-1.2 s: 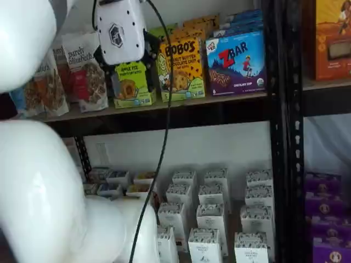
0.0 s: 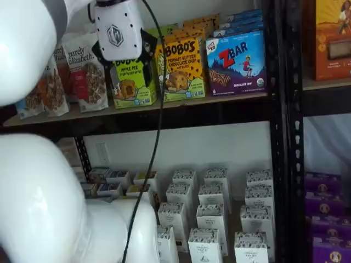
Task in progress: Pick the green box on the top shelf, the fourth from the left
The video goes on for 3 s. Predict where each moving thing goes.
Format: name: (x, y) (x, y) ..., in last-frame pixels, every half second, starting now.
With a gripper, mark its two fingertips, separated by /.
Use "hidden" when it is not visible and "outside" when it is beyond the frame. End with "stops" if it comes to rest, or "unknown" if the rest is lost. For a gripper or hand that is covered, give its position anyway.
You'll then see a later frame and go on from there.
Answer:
white gripper with black fingers: (110, 91)/(148, 86) (111, 88)/(147, 83) (112, 86)/(146, 80) (113, 83)/(145, 77) (113, 79)/(143, 72) (114, 75)/(141, 68) (114, 71)/(140, 65)

